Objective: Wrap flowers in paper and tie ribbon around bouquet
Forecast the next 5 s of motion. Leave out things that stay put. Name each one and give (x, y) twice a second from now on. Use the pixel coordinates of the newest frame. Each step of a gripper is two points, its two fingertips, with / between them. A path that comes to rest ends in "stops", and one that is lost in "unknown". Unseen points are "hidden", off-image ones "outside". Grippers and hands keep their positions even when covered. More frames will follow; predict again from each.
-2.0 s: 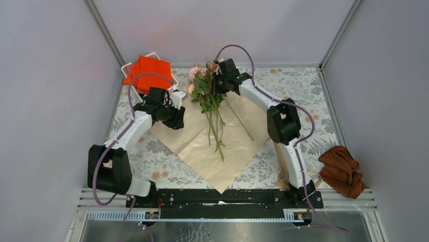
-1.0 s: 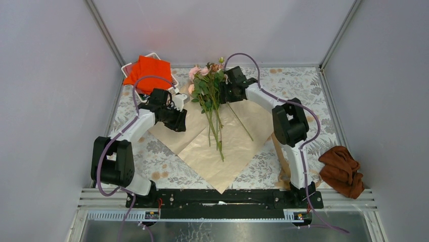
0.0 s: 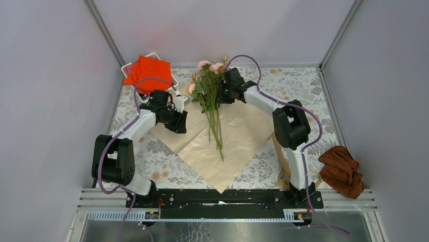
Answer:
robot's left gripper: (181, 128)/(186, 131) (180, 129)/(185, 132) (178, 126)/(186, 132) (178, 128)/(186, 135) (178, 130)/(186, 137) (178, 129)/(186, 137) (178, 129)/(186, 137) (178, 130)/(185, 137) (178, 131)/(185, 139) (181, 132)/(187, 140) (191, 138)/(193, 152)
robot's right gripper: (215, 102)/(219, 102) (224, 110)/(232, 109) (230, 171)/(227, 159) (248, 172)/(242, 160) (243, 166)/(238, 155) (240, 168)/(235, 157) (235, 183)/(227, 173) (245, 172)/(237, 162) (237, 167)/(231, 160) (234, 164)/(234, 164) (233, 151)/(233, 151)

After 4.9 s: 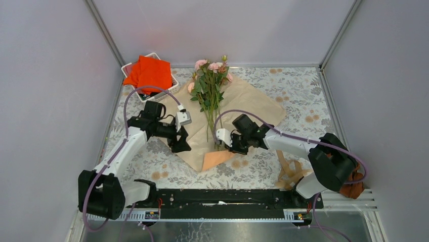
peach and beige wrapping paper: (217, 123) (215, 121) (214, 119) (213, 117) stops
robot's left gripper: (189, 136)/(192, 149) (206, 153)/(205, 169) (210, 158)/(210, 158) (212, 141)/(212, 141) (210, 134)/(210, 134) (205, 134)/(205, 134) stops
robot's right gripper: (233, 152)/(233, 152) (234, 150)/(234, 150) (236, 148)/(236, 148) (241, 131)/(247, 127) (239, 138)/(242, 137) (239, 135)/(245, 134) (227, 136)/(234, 133) (237, 138)/(243, 137) (243, 136)/(249, 134) (231, 141)/(238, 138) (242, 136)/(249, 134)

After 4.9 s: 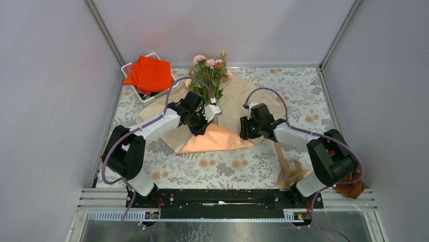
robot's left gripper: (204, 133)/(204, 133) (203, 134)/(203, 134) (205, 132)/(205, 132) (201, 125)/(204, 130) (205, 138)/(206, 140) (195, 148)/(195, 149) (177, 152)/(177, 153) (206, 140)/(206, 140) (204, 144)/(204, 145) stops
robot's right gripper: (241, 136)/(247, 134) (233, 134)/(242, 130) (228, 137)/(232, 135) (232, 137)/(232, 137) (233, 136)/(233, 136) (234, 136)/(234, 136) (234, 136)/(234, 136) (234, 136)/(234, 136) (236, 134)/(237, 134) (232, 129)/(233, 129) (231, 143)/(231, 143)

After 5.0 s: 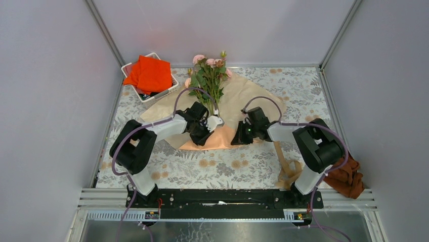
robot's left gripper: (203, 144)/(203, 144) (193, 146)/(193, 146) (172, 152)/(173, 153) (200, 139)/(201, 140) (208, 143)/(209, 144) (209, 142)/(209, 143) (219, 135)/(220, 137) (224, 137)/(226, 139) (224, 137)/(226, 139) (220, 130)/(223, 136) (202, 128)/(210, 135)
robot's right gripper: (232, 143)/(232, 143) (241, 143)/(241, 143) (242, 144)/(242, 144) (246, 146)/(246, 146) (252, 144)/(259, 147) (247, 140)/(254, 145) (253, 143)/(253, 143) (250, 140)/(256, 144) (246, 140)/(248, 141) (248, 138)/(248, 138) (252, 138)/(252, 138)

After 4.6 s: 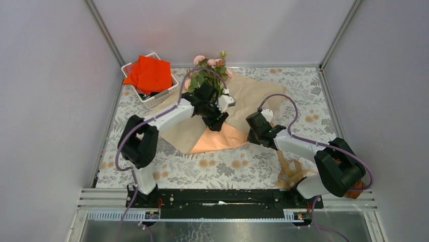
peach and beige wrapping paper: (213, 113) (210, 113) (206, 112) (200, 114) (196, 116) stops
robot's left gripper: (215, 123)/(220, 130) (205, 132)/(211, 137) (212, 137)/(212, 137) (211, 137)/(211, 137) (209, 135)/(211, 136) (191, 102)/(201, 107) (194, 107)/(203, 109) (197, 108)/(201, 109) (196, 118)/(196, 118) stops
robot's right gripper: (250, 138)/(250, 138) (253, 138)/(253, 138) (254, 135)/(254, 135) (228, 133)/(228, 133) (215, 142)/(215, 142) (214, 142)/(214, 142) (214, 142)/(214, 142) (214, 142)/(214, 142) (213, 149)/(218, 143) (220, 141)/(221, 140) (232, 145)/(237, 144)

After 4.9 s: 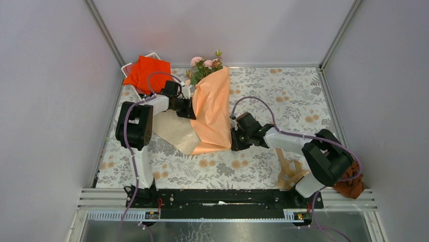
peach and beige wrapping paper: (197, 116) (197, 116) (200, 118) (206, 123) (206, 123) (206, 123) (210, 123) (217, 122) (223, 121) (227, 119) (227, 119)
rust-coloured rose stem: (214, 97) (214, 97) (218, 100) (227, 106) stops
pink flower stem: (208, 96) (209, 96) (213, 98) (222, 104) stops
bunch of pink flowers: (209, 95) (210, 95) (214, 98) (223, 105) stops
robot's left gripper: (194, 117)/(194, 117) (193, 117)/(193, 117) (198, 119)/(198, 119) (205, 124)/(205, 124) (204, 124)/(204, 124) (180, 113)/(191, 114) (153, 123)/(166, 117) (178, 121)/(178, 121) (217, 110)/(217, 110) (219, 117)/(219, 117) (218, 118)/(218, 118)
robot's right gripper: (232, 148)/(234, 148) (219, 120)/(228, 121) (230, 127)/(230, 127) (244, 136)/(248, 137) (212, 118)/(213, 118) (215, 129)/(215, 129) (215, 129)/(215, 129) (215, 129)/(215, 129) (215, 130)/(215, 130) (221, 123)/(221, 124) (241, 118)/(249, 121)

